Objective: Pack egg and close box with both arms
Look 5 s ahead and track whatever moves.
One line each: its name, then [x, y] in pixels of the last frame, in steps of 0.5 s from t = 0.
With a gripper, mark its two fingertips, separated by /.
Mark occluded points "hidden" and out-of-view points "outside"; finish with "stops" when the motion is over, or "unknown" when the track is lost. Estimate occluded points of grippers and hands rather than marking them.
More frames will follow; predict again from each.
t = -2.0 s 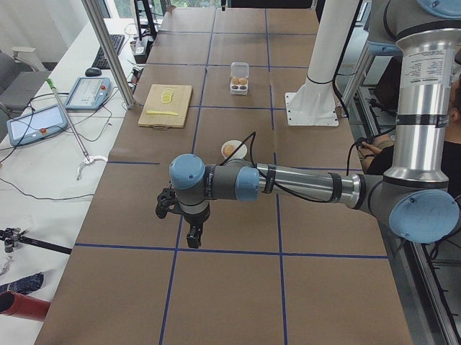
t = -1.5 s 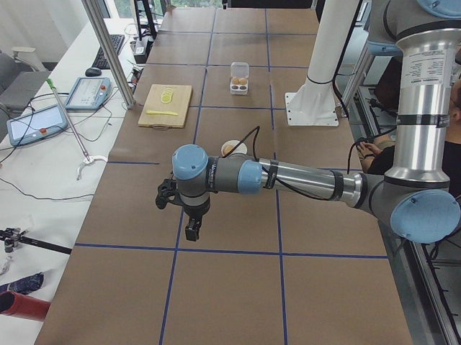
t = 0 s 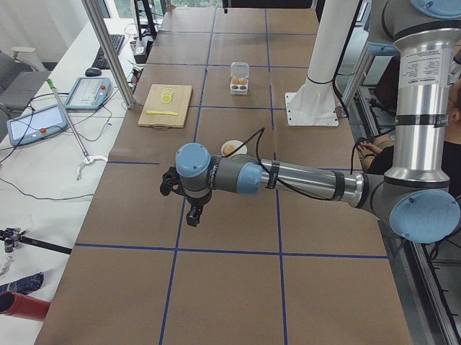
robot's left gripper: [197, 221]/[207, 198] [209, 193]/[213, 172] [221, 164]/[217, 145] [225, 152]/[216, 136] [229, 151]/[219, 137] [234, 155]/[223, 141] [234, 155]/[226, 144] [235, 155]/[228, 145] stops

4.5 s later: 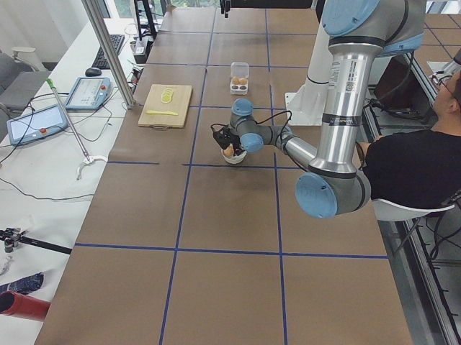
brown egg: [229, 150] [229, 151] [228, 151] [227, 151] [227, 148] [228, 142] [229, 132] [229, 113] [230, 96] [234, 86] [236, 81]
robot's left gripper: [235, 156]/[228, 147] [233, 155]/[227, 147] [233, 155]/[228, 149] [233, 155]/[228, 149] [233, 152]/[228, 145] [234, 147]/[229, 141] [235, 139]/[230, 132] [232, 118]/[228, 111] [236, 98]/[232, 91] [242, 85]/[239, 79] [243, 84]/[240, 78]

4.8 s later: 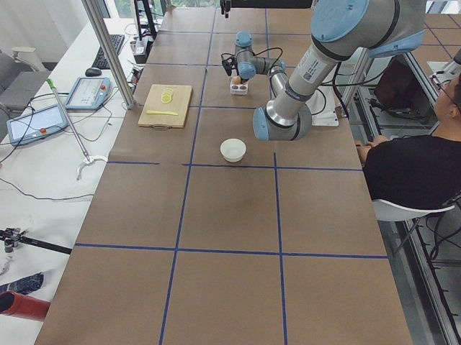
robot's left gripper: [243, 84]/[240, 78] [245, 85]/[241, 78] [246, 86]/[241, 76] [239, 88]/[235, 78] [225, 100]/[223, 88] [206, 114]/[206, 102] [192, 130]/[195, 118] [179, 167]/[186, 155] [168, 206]/[179, 193] [165, 233]/[179, 217] [171, 247]/[186, 223]
robot's right gripper: [228, 20]/[224, 16] [228, 20]/[224, 16] [228, 20]/[224, 17] [227, 25]/[224, 21] [226, 50]/[225, 46] [234, 83]/[235, 78] [236, 83]/[237, 78] [227, 58]/[230, 54] [218, 32]/[221, 29] [221, 13]/[221, 9] [229, 4]/outside

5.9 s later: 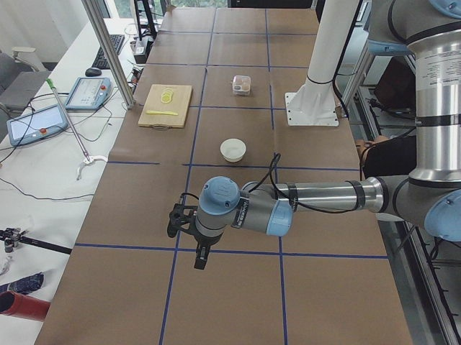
robot's left gripper: [199, 262]/[205, 234] [193, 245]/[199, 218] [194, 243]/[201, 218] [198, 248]/[205, 223] [199, 249]/[206, 224] [201, 250]/[207, 224] [195, 246]/[202, 221] stops

